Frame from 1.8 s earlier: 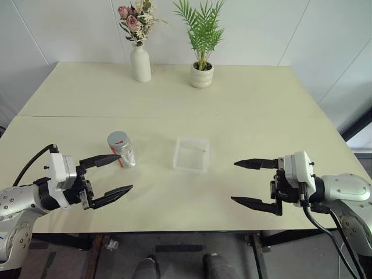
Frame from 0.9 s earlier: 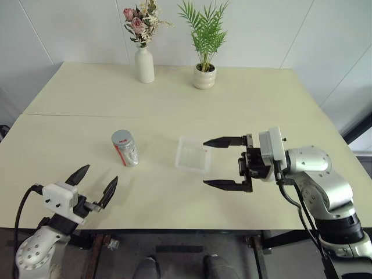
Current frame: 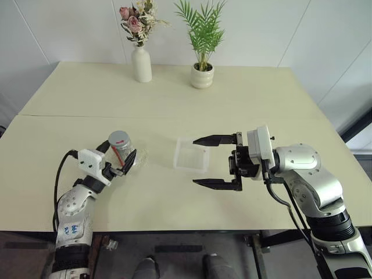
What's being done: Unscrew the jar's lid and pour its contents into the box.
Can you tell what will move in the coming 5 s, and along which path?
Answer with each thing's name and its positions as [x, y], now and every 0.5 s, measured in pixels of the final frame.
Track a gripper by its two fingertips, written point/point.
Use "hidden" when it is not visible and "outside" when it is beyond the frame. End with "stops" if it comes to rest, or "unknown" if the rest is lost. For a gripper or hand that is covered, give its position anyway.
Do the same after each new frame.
silver jar with red stripe: [123, 151] [141, 149] [159, 147] [172, 145] [175, 145] [175, 144] [179, 158] [182, 171] [181, 170] [181, 168] [181, 166]
gray lid with red mark: [119, 139] [137, 136] [156, 134] [170, 133] [174, 132] [174, 130] [178, 143] [182, 155] [180, 155] [180, 152] [180, 151]
left gripper: [112, 139]/[136, 149] [132, 137]/[153, 147] [152, 135]/[170, 145] [166, 134]/[183, 145] [170, 134]/[187, 144] [170, 133]/[187, 143] [177, 144]/[191, 159] [184, 155]/[194, 174] [182, 155]/[192, 173] [182, 153]/[192, 170] [182, 151]/[192, 169]
right gripper: [192, 142]/[192, 180] [185, 134]/[181, 169] [178, 125]/[170, 158] [175, 119]/[160, 145] [173, 117]/[159, 137] [170, 118]/[158, 135] [168, 132]/[164, 152] [166, 145]/[170, 168] [168, 135]/[170, 166] [168, 130]/[166, 162] [170, 129]/[166, 160]

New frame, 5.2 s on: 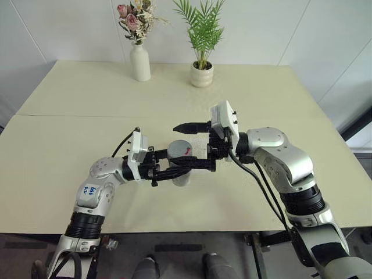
right gripper: [173, 129]/[169, 160] [185, 131]/[181, 160] [211, 134]/[205, 159] [185, 134]/[181, 164] [171, 132]/[166, 161] [185, 129]/[179, 157] [198, 125]/[193, 153] [201, 123]/[197, 150] [179, 128]/[174, 158] [169, 129]/[163, 160] [169, 129]/[163, 159]

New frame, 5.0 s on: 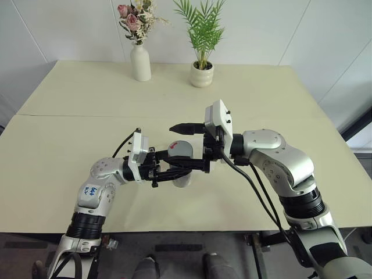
silver jar with red stripe: [181, 167] [181, 167] [181, 167] [181, 166] [181, 167] [181, 167] [180, 166] [180, 167] [179, 168] [177, 165] [176, 157]
gray lid with red mark: [180, 151] [180, 151] [180, 150] [180, 150] [180, 151] [180, 151] [179, 150] [180, 134] [203, 119] [255, 140] [260, 162]
left gripper: [182, 152]/[192, 170] [182, 152]/[192, 169] [181, 151]/[192, 169] [181, 151]/[192, 169] [181, 152]/[192, 169] [181, 152]/[192, 169] [181, 151]/[191, 169] [181, 153]/[191, 170] [182, 155]/[190, 173] [180, 153]/[189, 170] [177, 145]/[188, 161]
right gripper: [169, 129]/[163, 159] [173, 131]/[168, 160] [178, 133]/[173, 161] [182, 134]/[177, 161] [183, 134]/[178, 162] [181, 138]/[177, 164] [176, 138]/[173, 163] [176, 125]/[172, 145] [201, 110]/[193, 128] [254, 134]/[244, 144] [261, 156]/[250, 163]

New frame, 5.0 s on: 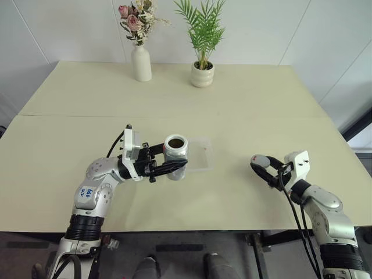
silver jar with red stripe: [176, 157] [173, 155] [167, 147] [174, 112] [183, 71] [203, 63] [214, 80] [174, 63] [117, 110] [108, 124] [111, 129]
gray lid with red mark: [260, 162] [253, 166] [255, 167] hidden hidden hidden [267, 171] [267, 171] [257, 166] stops
small brown pellet: hidden hidden hidden hidden hidden hidden [204, 151] [205, 150] [198, 148] stops
small brown pellet: hidden hidden hidden hidden hidden hidden [195, 164] [194, 163] [188, 160] stops
left gripper: [177, 145]/[188, 161] [174, 143]/[186, 158] [166, 135]/[179, 150] [179, 103]/[186, 111] [196, 66]/[196, 66] [221, 71]/[220, 62] [228, 91]/[225, 81] [179, 51]/[184, 71] [111, 102]/[127, 106] [99, 117]/[117, 117] [102, 122]/[121, 130]
right gripper: [261, 156]/[250, 163] [267, 151]/[249, 162] [229, 130]/[223, 156] [228, 133]/[222, 157] [231, 137]/[223, 160] [232, 139]/[224, 160] [231, 137]/[223, 158] [231, 138]/[223, 158] [232, 126]/[224, 152] [231, 130]/[223, 160] [235, 134]/[227, 164]

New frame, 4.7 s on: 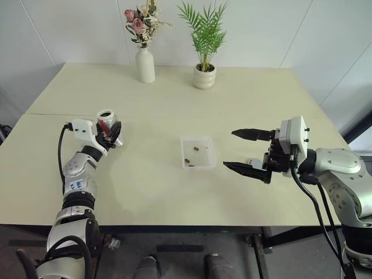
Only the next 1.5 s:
left gripper: [102, 120]/[120, 121] [103, 123]/[121, 135] [104, 127]/[122, 149] [113, 134]/[128, 163]
right gripper: [231, 133]/[223, 163] [237, 135]/[229, 165] [243, 137]/[236, 167] [245, 139]/[238, 169]

